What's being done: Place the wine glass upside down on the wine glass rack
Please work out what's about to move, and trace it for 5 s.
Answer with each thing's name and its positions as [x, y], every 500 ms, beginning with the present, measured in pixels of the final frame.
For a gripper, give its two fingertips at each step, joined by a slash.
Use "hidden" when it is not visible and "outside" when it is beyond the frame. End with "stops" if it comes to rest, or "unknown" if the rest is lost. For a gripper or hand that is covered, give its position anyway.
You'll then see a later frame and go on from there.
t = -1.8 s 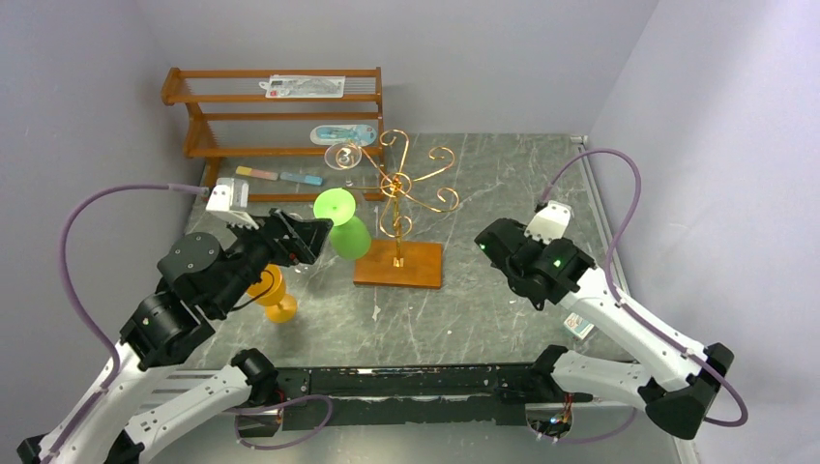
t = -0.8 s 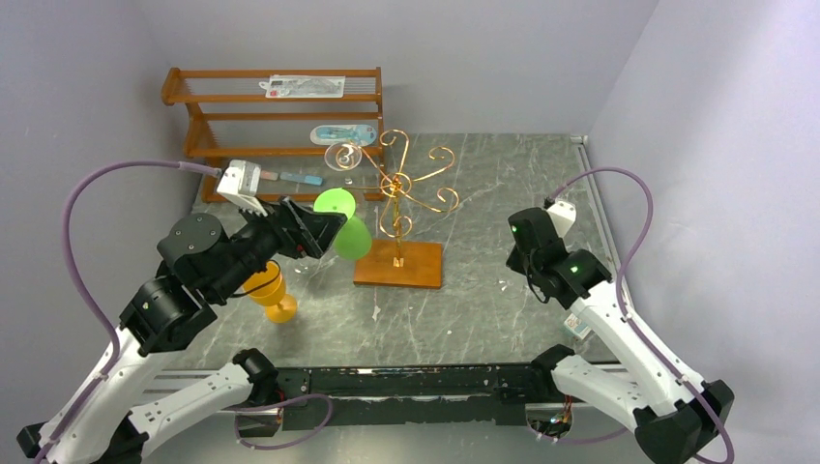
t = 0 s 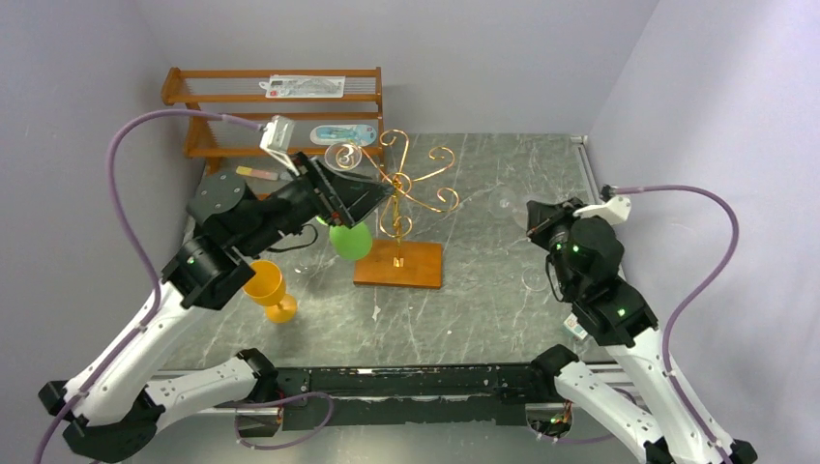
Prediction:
clear wine glass: [527, 213] [548, 152] [526, 150] [509, 155] [501, 160] [497, 159] [485, 163] [450, 193] [451, 237] [452, 263] [454, 267]
robot's left gripper: [371, 179]/[392, 186] [441, 173]/[457, 169] [483, 154]/[498, 146] [487, 142]/[495, 134] [460, 138]/[463, 131] [458, 119]/[459, 117] [456, 117]/[457, 117] [439, 149]/[440, 150] [471, 220]/[472, 222] [470, 242]/[470, 244] [469, 240]/[469, 242]
robot's right gripper: [534, 202]/[535, 203] [568, 166]/[569, 166] [564, 170]/[564, 170] [540, 177]/[540, 176] [532, 185]/[532, 184] [529, 185]/[529, 185] [520, 190]/[524, 180] [526, 237]/[546, 201] [459, 243]/[465, 210] [447, 255]/[446, 240] [448, 259]/[447, 254]

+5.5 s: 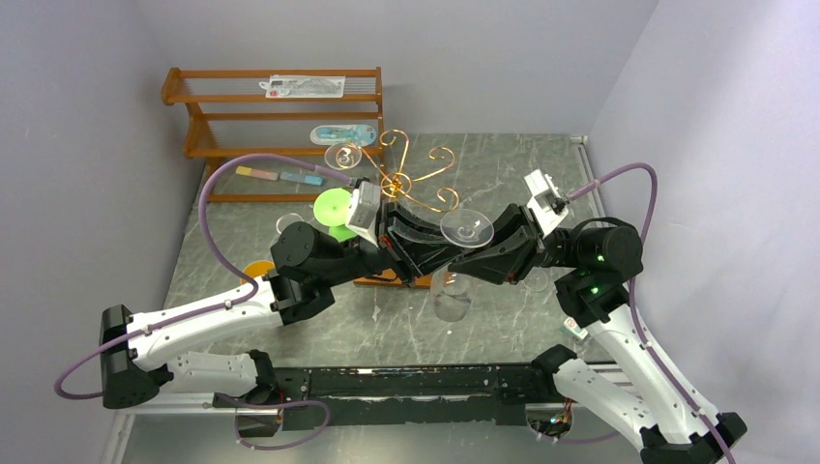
clear wine glass: [456, 268] [470, 233] [483, 198] [480, 179] [471, 166] [461, 164] [449, 163] [437, 163] [431, 167] [428, 176] [426, 184]
robot's left gripper: [472, 239]/[473, 241] [461, 216]/[469, 238] [382, 188]/[410, 220] [322, 176]/[362, 201] [327, 177]/[368, 202] [342, 180]/[382, 206] [349, 179]/[390, 204] [363, 182]/[403, 207] [368, 183]/[408, 208] stops
robot's right gripper: [449, 265]/[447, 258] [446, 244]/[446, 243] [472, 193]/[472, 192] [478, 170]/[479, 170] [463, 155]/[464, 154] [448, 165]/[448, 164] [440, 164]/[440, 163] [433, 162]/[433, 161] [422, 161]/[423, 160] [421, 173]/[421, 172] [422, 179]/[422, 179]

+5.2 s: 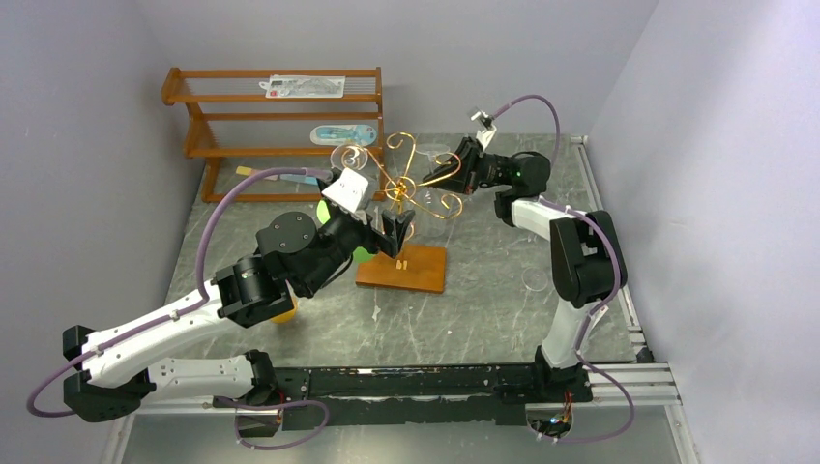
clear wine glass: [425, 187] [433, 183] [436, 181] [437, 181] [439, 185] [439, 196] [441, 208] [443, 220] [443, 227] [440, 232] [435, 238]
gold wire rack with wooden base: [401, 219] [402, 222] [401, 222] [401, 222] [401, 226] [402, 233] [402, 237] [400, 243] [397, 247] stops
clear wine glass: [357, 182] [358, 187] [360, 183] [360, 180] [362, 179] [367, 180] [372, 182] [379, 184] stops
robot's left gripper: [373, 186]/[413, 210] [376, 188]/[415, 211] [381, 180]/[418, 193] [382, 174]/[410, 182] [389, 177]/[416, 185] [394, 180]/[418, 187] [397, 180]/[418, 187] [396, 185]/[415, 191] [399, 189]/[416, 195] stops
robot's right gripper: [423, 181]/[422, 180] [427, 178]/[427, 176] [428, 179]/[428, 178] [431, 177]/[431, 177] [430, 178]/[430, 177] [431, 195]/[432, 193] [432, 208]/[433, 207] [434, 222]/[434, 220] [438, 226]/[438, 225] [436, 234]/[437, 233] [431, 241]/[431, 239]

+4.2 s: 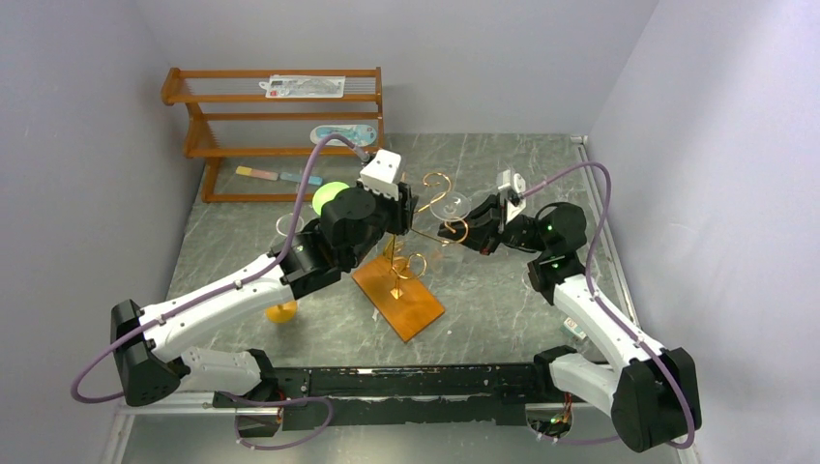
clear wine glass: [443, 228] [438, 234] [440, 247] [446, 242] [452, 236] [455, 224] [456, 211] stops
gold wire rack with wooden base: [396, 249] [395, 249] [395, 249] [396, 248] [397, 247] [403, 239] [407, 232] stops
robot's left gripper: [399, 190]/[415, 196] [399, 191]/[415, 196] [400, 190]/[414, 196] [398, 190]/[413, 195] [397, 190]/[412, 196] [394, 191]/[418, 202] [391, 189]/[421, 203] [377, 178]/[411, 194] [369, 179]/[404, 194] [354, 177]/[390, 191] [345, 180]/[382, 194]
robot's right gripper: [439, 229]/[439, 228] [431, 237]/[431, 236] [433, 248]/[433, 247] [438, 244]/[438, 243] [446, 235]/[447, 234] [447, 220]/[448, 219] [448, 203]/[449, 202] [445, 205]/[454, 195] [458, 220]/[475, 208] [500, 204]/[521, 205] [542, 214]/[561, 224]

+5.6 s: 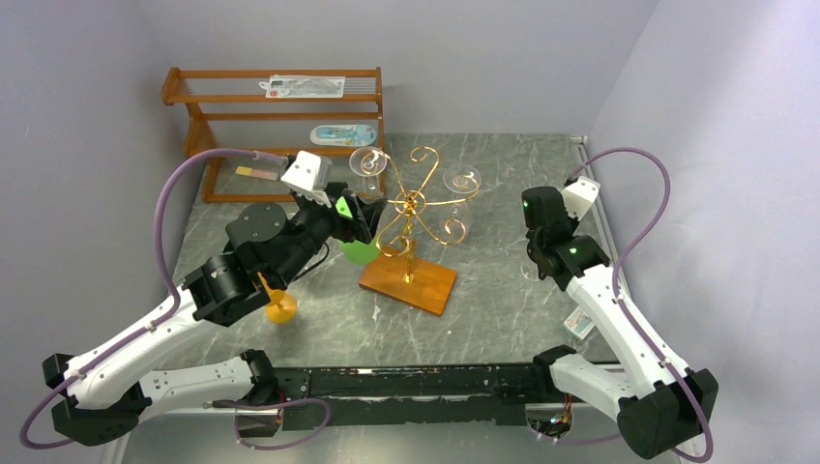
tall clear flute glass: [548, 259] [535, 214] [522, 168] [508, 132] [493, 140] [478, 146] [469, 148] [464, 150] [459, 166] [468, 216] [471, 231]
robot's left gripper: [347, 183]/[384, 197] [365, 174]/[402, 190] [384, 151]/[418, 160] [421, 141]/[445, 137] [424, 120]/[434, 115] [422, 115]/[422, 112] [428, 106]/[427, 106] [425, 107]/[426, 107] [451, 120]/[452, 121] [494, 200]/[494, 202] [498, 219]/[498, 221]
robot's right gripper: [549, 226]/[550, 227] [552, 187]/[553, 188] [573, 140]/[573, 141] [547, 156]/[547, 155] [532, 166]/[532, 165] [528, 173]/[528, 172] [514, 182]/[514, 181] [510, 200]/[518, 178] [530, 214]/[553, 187] [472, 231]/[482, 201] [471, 228]/[473, 215]

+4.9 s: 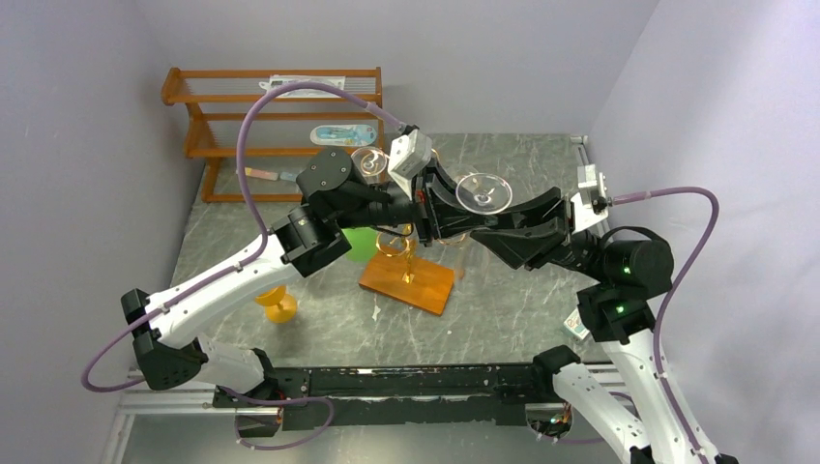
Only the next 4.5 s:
tall clear flute glass: [470, 231] [473, 233] [477, 234] [481, 232] [478, 233] [462, 244] [453, 246] [451, 250] [449, 253] [447, 256]
robot's left gripper: [498, 218]/[498, 220] [499, 223]/[499, 225] [492, 207]/[494, 236] [432, 183]/[449, 223] [396, 195]/[423, 224] [386, 193]/[416, 219] [386, 193]/[417, 220] [386, 194]/[418, 220] [375, 189]/[409, 213] [374, 188]/[408, 211]
robot's right gripper: [472, 228]/[474, 214] [466, 231]/[466, 226] [472, 224]/[472, 222] [486, 213]/[488, 211] [478, 222]/[480, 220] [464, 234]/[465, 232] [451, 236]/[452, 234] [438, 239]/[439, 236] [436, 246]/[437, 244] [444, 249]/[445, 246]

